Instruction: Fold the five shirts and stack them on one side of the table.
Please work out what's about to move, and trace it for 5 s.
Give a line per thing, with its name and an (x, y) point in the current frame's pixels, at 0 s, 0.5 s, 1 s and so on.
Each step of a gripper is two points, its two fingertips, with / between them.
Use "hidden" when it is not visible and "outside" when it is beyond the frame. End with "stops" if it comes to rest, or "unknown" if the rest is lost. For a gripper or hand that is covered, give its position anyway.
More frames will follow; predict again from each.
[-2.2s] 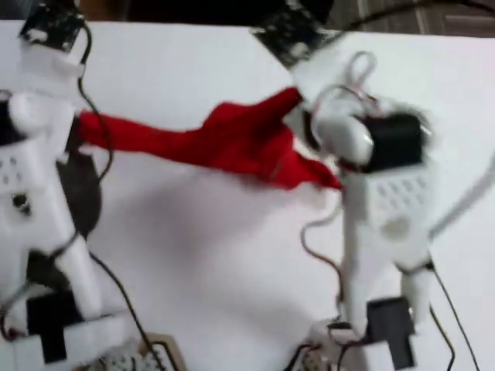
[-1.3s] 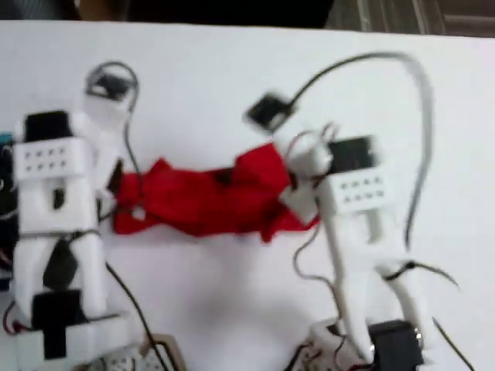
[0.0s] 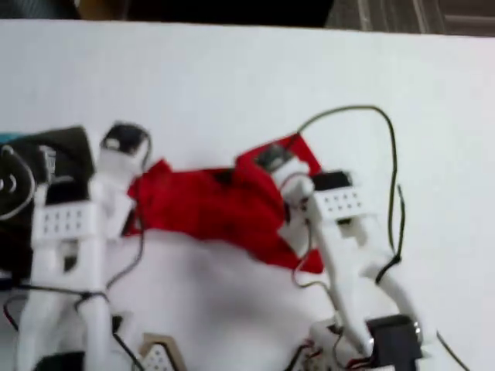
left gripper: (128, 229)/(116, 213) (138, 233)/(108, 205) (118, 226)/(92, 206) (103, 223)/(83, 209) (98, 223)/(86, 211) (101, 220)/(94, 206) (104, 216)/(101, 201) (101, 213)/(99, 205) (112, 225)/(109, 220) (111, 229)/(108, 224) (111, 229)/(108, 224)
right gripper: (298, 246)/(328, 209) (299, 250)/(329, 213) (299, 251)/(329, 214) (299, 252)/(329, 215) (299, 252)/(329, 215) (299, 252)/(329, 215) (299, 252)/(329, 215) (299, 252)/(329, 215) (299, 252)/(329, 215) (286, 259)/(315, 224) (286, 243)/(305, 221)

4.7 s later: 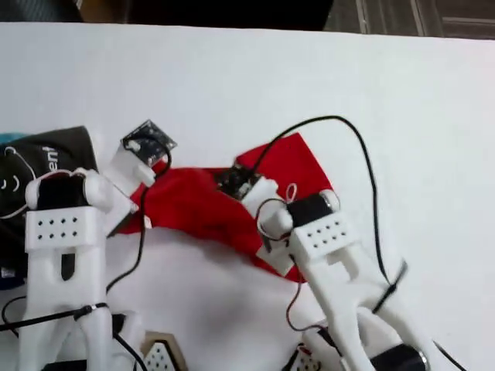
red shirt: (229, 202) (230, 200) (230, 195) (232, 197) (235, 204) (237, 212) (240, 210) (244, 201) (247, 195) stops
right gripper: (281, 261)/(309, 228) (289, 230)/(302, 217) (302, 176)/(309, 171) (281, 217)/(287, 212) (280, 240)/(286, 235) (294, 218)/(301, 213) (307, 185)/(314, 180) (319, 145)/(326, 140) (326, 126)/(334, 120) (314, 193)/(331, 177) (302, 260)/(327, 233)

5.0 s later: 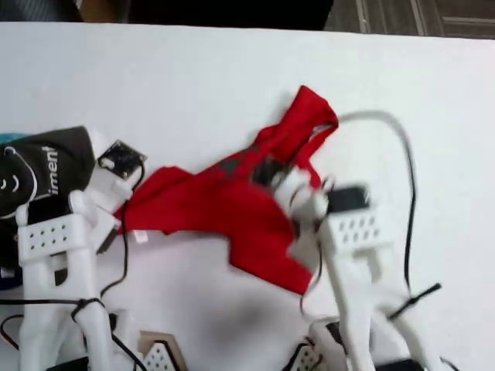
red shirt: (246, 196) (246, 196) (246, 196) (244, 189) (247, 196) (247, 195) (247, 194) (247, 193) (243, 185) (244, 187) (245, 190)
left gripper: (113, 231)/(110, 226) (113, 231)/(110, 226) (113, 231)/(110, 226) (115, 234)/(112, 229) (130, 245)/(127, 240) (129, 242)/(126, 237) (129, 240)/(126, 234) stops
right gripper: (302, 260)/(327, 233) (299, 284)/(321, 261) (295, 287)/(307, 277) (323, 240)/(329, 235) (335, 192)/(360, 171) (324, 218)/(344, 202) (313, 245)/(327, 233) (302, 271)/(311, 264) (317, 225)/(324, 220) (308, 245)/(323, 233) (301, 271)/(316, 258)

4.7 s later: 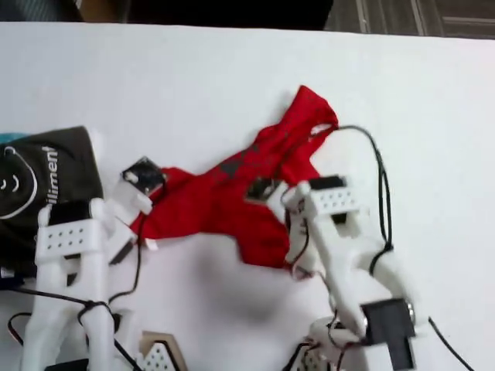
red shirt: (245, 190) (245, 190) (245, 190) (244, 188) (240, 181) (237, 168) (248, 150) (265, 198) (268, 243) (257, 243) (251, 213)
left gripper: (128, 237)/(125, 232) (129, 237)/(126, 232) (129, 237)/(126, 232) (128, 234)/(125, 229) (123, 225)/(120, 219) (113, 202)/(110, 195) (93, 160)/(91, 152) (48, 177)/(42, 171) (12, 203)/(6, 199) (19, 198)/(15, 193) (57, 162)/(54, 156)
right gripper: (301, 269)/(319, 254) (300, 272)/(314, 261) (300, 275)/(309, 268) (310, 255)/(316, 249) (313, 213)/(320, 207) (340, 146)/(346, 139) (376, 110)/(383, 102) (430, 142)/(445, 132) (459, 173)/(479, 161) (435, 159)/(453, 147) (402, 114)/(415, 104)

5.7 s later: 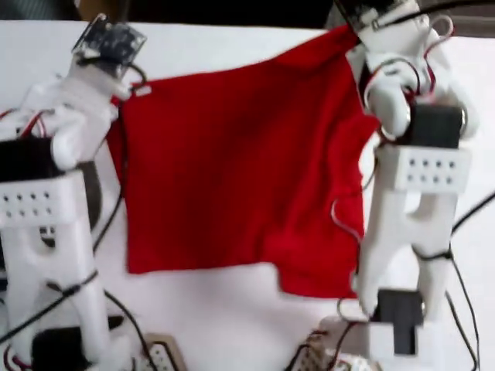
red shirt: (244, 170) (238, 188) (244, 209) (247, 215) (251, 221) stops
left gripper: (111, 111)/(108, 104) (121, 137)/(118, 131) (147, 168)/(143, 162) (145, 210)/(141, 204) (143, 253)/(139, 247) (149, 252)/(139, 243) (156, 241)/(139, 226) (163, 230)/(139, 210) (164, 222)/(139, 201) (160, 213)/(135, 194) (154, 203)/(129, 184)
right gripper: (356, 50)/(362, 44) (339, 94)/(345, 89) (334, 131)/(341, 125) (343, 190)/(350, 184) (351, 249)/(358, 243) (341, 238)/(353, 230) (327, 209)/(345, 198) (313, 181)/(337, 166) (324, 177)/(340, 166) (320, 209)/(339, 194) (311, 249)/(333, 228)

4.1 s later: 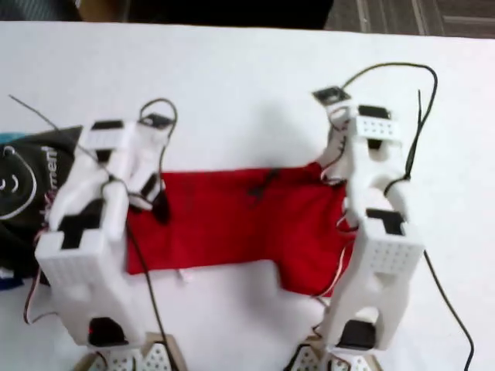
red shirt: (251, 223) (251, 221) (251, 220) (251, 219) (251, 219) (249, 219) (246, 218) (241, 213) (240, 209) (241, 212) (241, 214)
left gripper: (164, 221)/(139, 201) (158, 211)/(134, 192) (153, 200)/(128, 182) (152, 207)/(127, 188) (154, 224)/(130, 205) (155, 227)/(130, 208) (155, 228)/(130, 208) (156, 227)/(131, 207) (163, 224)/(138, 205) (173, 228)/(147, 208) (175, 239)/(151, 218)
right gripper: (327, 177)/(343, 167) (318, 217)/(337, 201) (309, 258)/(332, 235) (304, 282)/(326, 261) (302, 295)/(319, 280) (306, 281)/(312, 276) (304, 257)/(311, 251) (298, 228)/(305, 223) (302, 207)/(309, 203) (315, 243)/(333, 228) (320, 256)/(341, 238)

